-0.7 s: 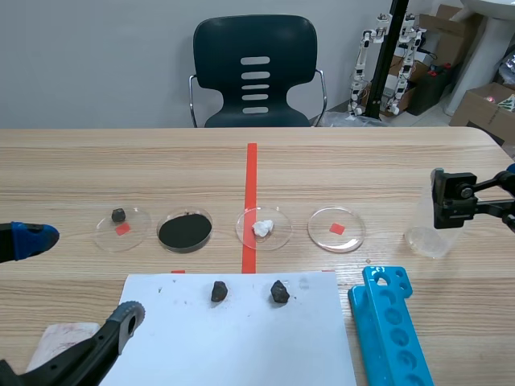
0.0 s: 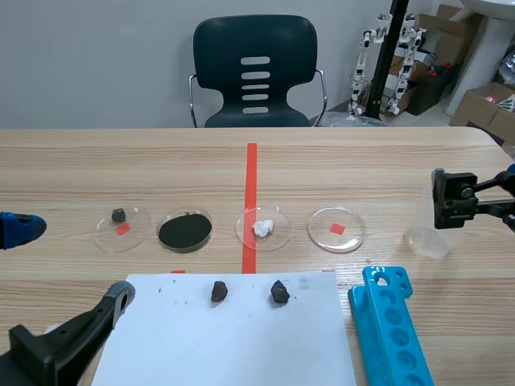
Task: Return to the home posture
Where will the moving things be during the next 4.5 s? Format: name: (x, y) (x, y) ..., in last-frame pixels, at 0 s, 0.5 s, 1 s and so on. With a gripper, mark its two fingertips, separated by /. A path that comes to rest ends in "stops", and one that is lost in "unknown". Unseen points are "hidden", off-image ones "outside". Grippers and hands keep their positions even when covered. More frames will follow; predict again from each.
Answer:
left gripper: (45, 225)/(126, 285) (38, 196)/(125, 263) (31, 166)/(123, 240) (34, 146)/(130, 226) (53, 174)/(144, 251) (57, 191)/(145, 267) (56, 199)/(143, 277) stops
right gripper: (438, 171)/(509, 170) (434, 186)/(511, 173) (430, 201)/(513, 176) (397, 243)/(485, 188) (371, 267)/(455, 197) (351, 287)/(435, 207) (335, 303)/(420, 215) stops

